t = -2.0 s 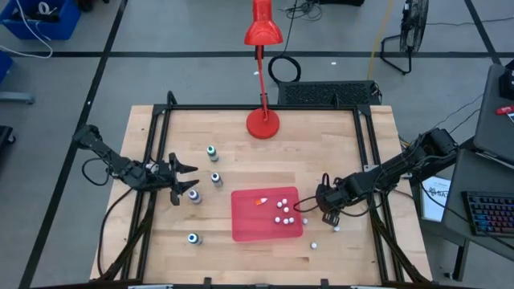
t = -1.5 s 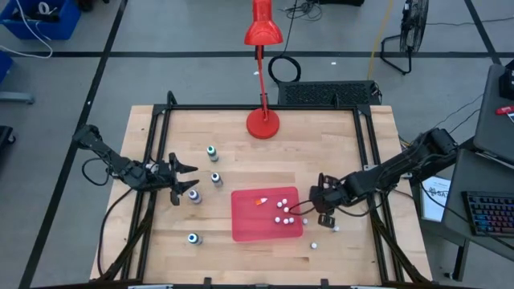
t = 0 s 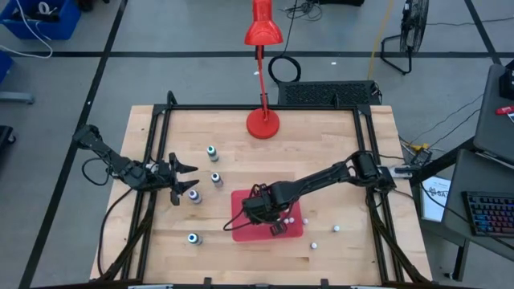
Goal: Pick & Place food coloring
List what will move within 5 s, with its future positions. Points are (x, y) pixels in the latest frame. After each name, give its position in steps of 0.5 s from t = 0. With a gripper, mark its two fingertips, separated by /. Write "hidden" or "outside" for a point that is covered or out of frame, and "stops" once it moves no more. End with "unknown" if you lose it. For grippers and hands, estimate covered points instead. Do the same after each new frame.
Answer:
robot's right gripper: (265, 216)/(263, 213) (264, 216)/(263, 212) (264, 217)/(262, 211) (280, 214)/(279, 208) (322, 227)/(322, 217) (329, 229)/(333, 219) (332, 231)/(337, 223) (333, 229)/(338, 221) (336, 231)/(338, 226) (318, 222)/(318, 220) (288, 215)/(289, 211)

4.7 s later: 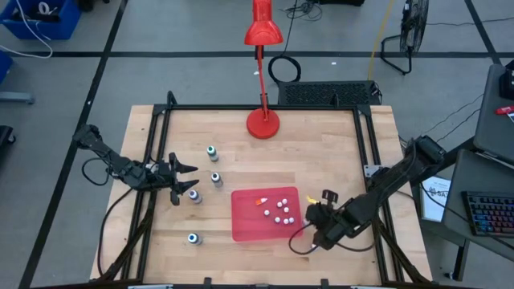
robot's right gripper: (311, 220)/(312, 217) (279, 204)/(279, 201) (269, 213)/(268, 210) (275, 229)/(274, 226) (277, 236)/(276, 233) (277, 240)/(274, 231) (274, 242)/(272, 232) (303, 244)/(303, 233) (317, 245)/(317, 235) (314, 244)/(315, 234) (306, 236)/(308, 227)

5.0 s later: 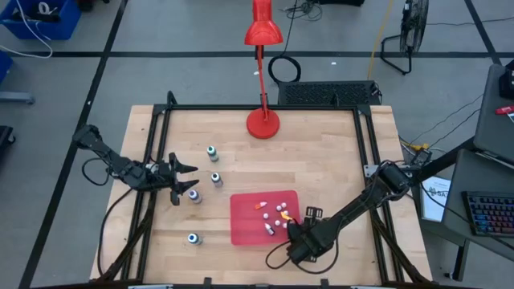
small blue food coloring bottle: hidden hidden hidden hidden (300, 226) (285, 228) (276, 225) (273, 222) stops
robot's left gripper: (199, 169)/(200, 181) (199, 169)/(200, 181) (199, 169)/(200, 181) (199, 169)/(200, 181) (199, 169)/(200, 181) (199, 169)/(200, 181) (198, 168)/(199, 179) (205, 178)/(205, 189) (254, 214)/(252, 225) (272, 216)/(270, 226) (278, 209)/(277, 218)
robot's right gripper: (306, 236)/(308, 227) (303, 237)/(304, 228) (301, 234)/(303, 226) (302, 231)/(303, 229) (303, 233)/(304, 230) (283, 230)/(283, 227) (276, 226)/(275, 224) (274, 225)/(273, 223) (272, 219)/(272, 216) stops

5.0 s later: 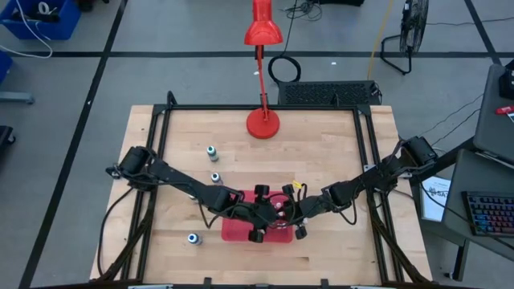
small blue food coloring bottle: (272, 221) hidden hidden hidden hidden hidden hidden hidden hidden (234, 206) (234, 206)
robot's left gripper: (278, 209)/(277, 218) (275, 212)/(274, 219) (275, 214)/(274, 218) (242, 207)/(242, 211) (232, 208)/(232, 211) (235, 202)/(236, 209) (247, 201)/(246, 215) (247, 207)/(242, 223) (234, 196)/(231, 212) stops
robot's right gripper: (272, 217)/(272, 215) (272, 217)/(272, 215) (272, 217)/(272, 215) (273, 220)/(271, 213) (272, 223)/(270, 216) (272, 223)/(271, 216) (277, 223)/(275, 216) (305, 215)/(304, 208) (303, 223)/(302, 217) stops

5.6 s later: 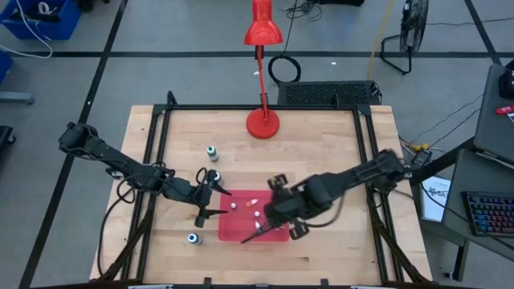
robot's right gripper: (277, 209)/(276, 206) (257, 227)/(255, 224) (257, 235)/(255, 233) (262, 237)/(260, 235) (263, 241)/(259, 236) (264, 240)/(258, 233) (277, 228)/(273, 217) (327, 198)/(324, 187) (338, 182)/(336, 173) (332, 168)/(332, 159) (325, 169)/(325, 161)

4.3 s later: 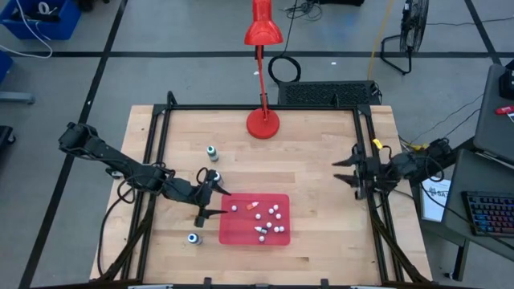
robot's left gripper: (233, 195)/(230, 212) (233, 195)/(230, 211) (234, 189)/(232, 206) (229, 168)/(233, 182) (210, 129)/(222, 135) (217, 148)/(228, 153) (211, 145)/(222, 151) (212, 144)/(223, 150) (211, 149)/(222, 155) (209, 151)/(220, 157) (214, 153)/(220, 157)
robot's right gripper: (335, 173)/(334, 164) (327, 171)/(328, 162) (322, 171)/(323, 163) (322, 171)/(323, 162) (324, 167)/(325, 158) stops

